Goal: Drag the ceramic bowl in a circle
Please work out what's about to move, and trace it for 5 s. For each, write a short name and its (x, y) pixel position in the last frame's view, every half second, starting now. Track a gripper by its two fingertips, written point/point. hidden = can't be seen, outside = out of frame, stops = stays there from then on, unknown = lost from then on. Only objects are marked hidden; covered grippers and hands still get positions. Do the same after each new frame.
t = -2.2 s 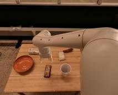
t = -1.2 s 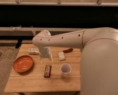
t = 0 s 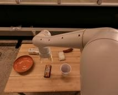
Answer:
orange ceramic bowl: (23, 64) (23, 64) (23, 64) (23, 64) (23, 64) (23, 64) (23, 64) (23, 64) (23, 64) (24, 65) (29, 64)
robot's right gripper: (41, 63)/(53, 62) (41, 63)/(52, 62) (35, 63)/(47, 61) (30, 63)/(41, 61) (27, 64)/(38, 61) (26, 66)/(37, 63) (25, 68)/(36, 65) (25, 69)/(36, 66) (27, 68)/(35, 66) (34, 66)/(35, 66) (37, 61)/(38, 61)

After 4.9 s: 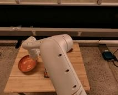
orange ceramic bowl: (27, 64) (33, 65) (39, 67) (35, 76) (28, 81) (22, 78) (16, 74) (21, 67) (29, 65) (30, 70) (30, 71)
robot's right gripper: (36, 62)/(37, 62) (42, 60)/(43, 60) (48, 63)/(49, 63) (44, 70)/(45, 69) (34, 78)/(35, 78) (24, 77)/(25, 76) (23, 67)/(23, 67) (29, 61)/(29, 61) (37, 61)/(38, 60) (37, 66)/(40, 64) (33, 69)/(43, 62)

